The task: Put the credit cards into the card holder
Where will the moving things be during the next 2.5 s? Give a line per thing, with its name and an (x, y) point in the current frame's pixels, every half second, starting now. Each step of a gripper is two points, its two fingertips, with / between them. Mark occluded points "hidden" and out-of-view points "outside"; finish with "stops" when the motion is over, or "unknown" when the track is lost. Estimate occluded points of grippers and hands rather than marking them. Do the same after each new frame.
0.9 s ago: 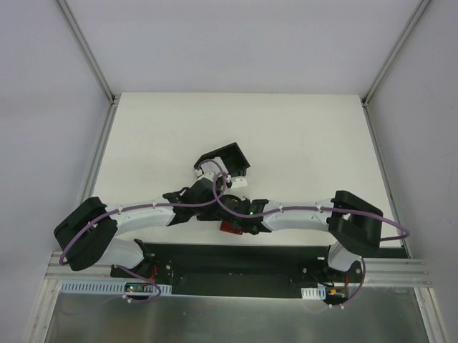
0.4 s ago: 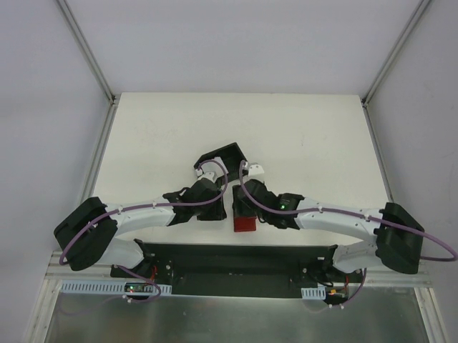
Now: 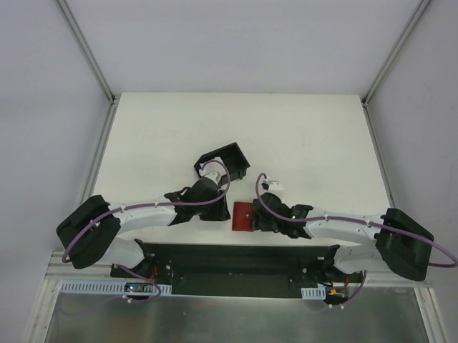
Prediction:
robot's left gripper: (219, 216)/(230, 216) (222, 216)/(232, 217) (222, 216)/(232, 217) (221, 212)/(232, 213) (208, 203)/(228, 205) (159, 191)/(180, 181)
robot's right gripper: (251, 223)/(263, 222) (243, 219)/(255, 220) (244, 212)/(253, 214) (243, 212)/(249, 213) (247, 204)/(268, 207) (307, 186)/(328, 198)

